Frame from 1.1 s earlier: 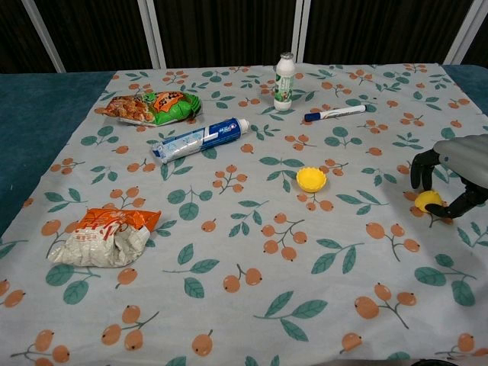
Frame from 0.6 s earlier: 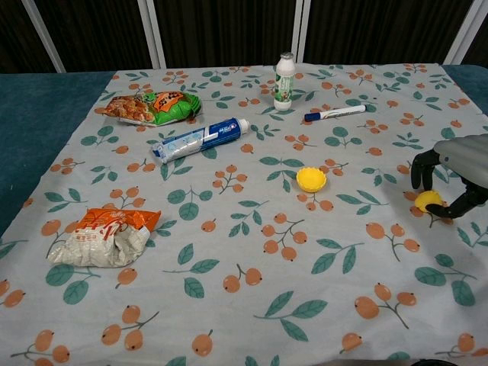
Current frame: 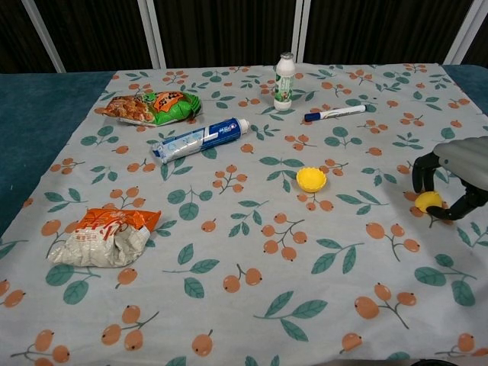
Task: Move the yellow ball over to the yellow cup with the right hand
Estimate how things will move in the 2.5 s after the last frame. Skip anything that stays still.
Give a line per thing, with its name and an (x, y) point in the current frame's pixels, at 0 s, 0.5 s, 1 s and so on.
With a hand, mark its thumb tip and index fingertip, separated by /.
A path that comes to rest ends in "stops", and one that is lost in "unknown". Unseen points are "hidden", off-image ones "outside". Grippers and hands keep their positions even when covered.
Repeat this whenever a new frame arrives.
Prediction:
yellow ball: (429, 201) (419, 190) (376, 164) (333, 169) (323, 173) (313, 177)
right robot hand: (429, 210)/(418, 191) (419, 198)/(410, 180) (375, 172)/(365, 156) (331, 177)/(321, 161) (321, 180)/(311, 166) (319, 184)/(295, 151)

